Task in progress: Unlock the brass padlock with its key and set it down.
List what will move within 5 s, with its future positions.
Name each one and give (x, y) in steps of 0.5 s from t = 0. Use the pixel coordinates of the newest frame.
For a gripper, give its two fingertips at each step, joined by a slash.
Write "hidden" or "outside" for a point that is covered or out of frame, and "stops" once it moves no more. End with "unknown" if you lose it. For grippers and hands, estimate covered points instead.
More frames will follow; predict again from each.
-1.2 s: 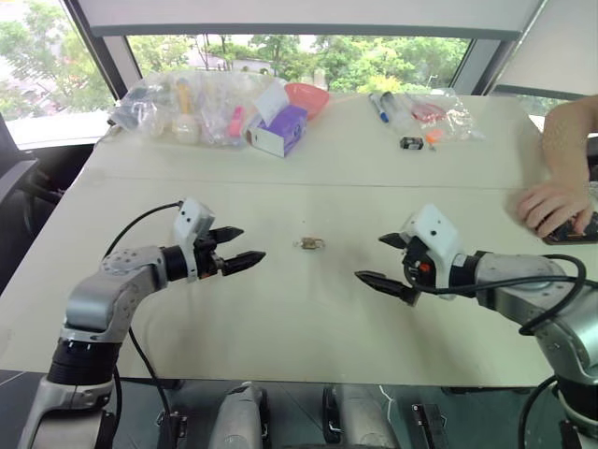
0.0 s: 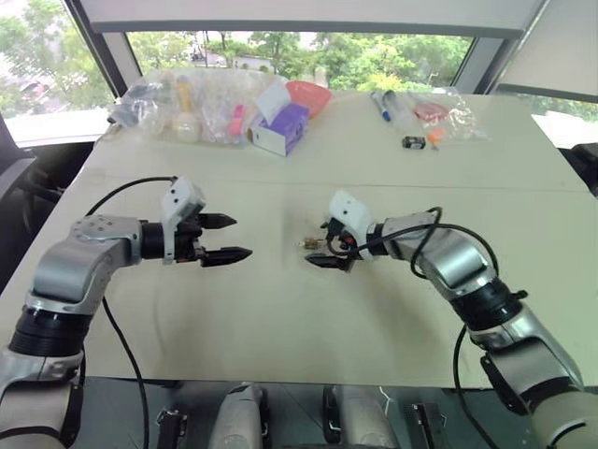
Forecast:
brass padlock: (312, 243) (311, 243) (313, 229) (310, 204) (308, 195) (308, 198) (307, 201) (307, 200) (307, 192) (307, 183) (306, 181)
small silver key: (298, 244) (297, 244) (300, 228) (296, 203) (293, 194) (295, 197) (294, 200) (294, 199) (293, 191) (292, 182) (290, 179)
left gripper: (237, 221)/(253, 252) (241, 228)/(258, 258) (249, 217)/(266, 239) (274, 197)/(288, 211) (292, 190)/(299, 198) (296, 194)/(298, 198) (296, 198)/(297, 201) (297, 197)/(298, 202) (296, 188)/(301, 196) (295, 179)/(304, 190) (301, 175)/(307, 185)
right gripper: (320, 226)/(304, 257) (309, 231)/(301, 256) (306, 222)/(304, 234) (303, 197)/(301, 207) (300, 186)/(297, 199) (300, 190)/(297, 203) (299, 195)/(297, 208) (300, 193)/(297, 207) (300, 183)/(297, 199) (300, 174)/(296, 192) (314, 162)/(301, 187)

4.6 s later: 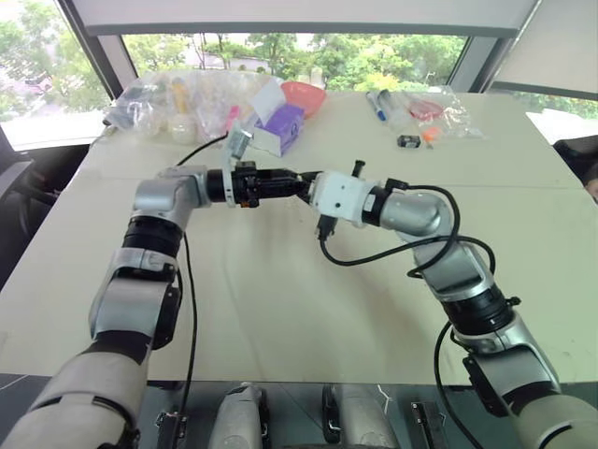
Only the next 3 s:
brass padlock: (306, 181) (306, 181) (306, 180) (306, 181) (315, 197) (337, 226) (348, 243)
small silver key: (291, 181) (290, 179) (290, 178) (290, 177) (301, 190) (323, 222) (332, 243)
left gripper: (301, 175)/(307, 186) (301, 175)/(307, 184) (301, 176)/(306, 183) (301, 176)/(306, 182) (312, 188)/(317, 194) (337, 215)/(342, 219) (354, 229)/(360, 233)
right gripper: (299, 174)/(295, 192) (317, 159)/(303, 186) (336, 143)/(310, 180) (348, 133)/(315, 178) (353, 167)/(323, 206) (378, 220)/(349, 252) (392, 238)/(362, 268)

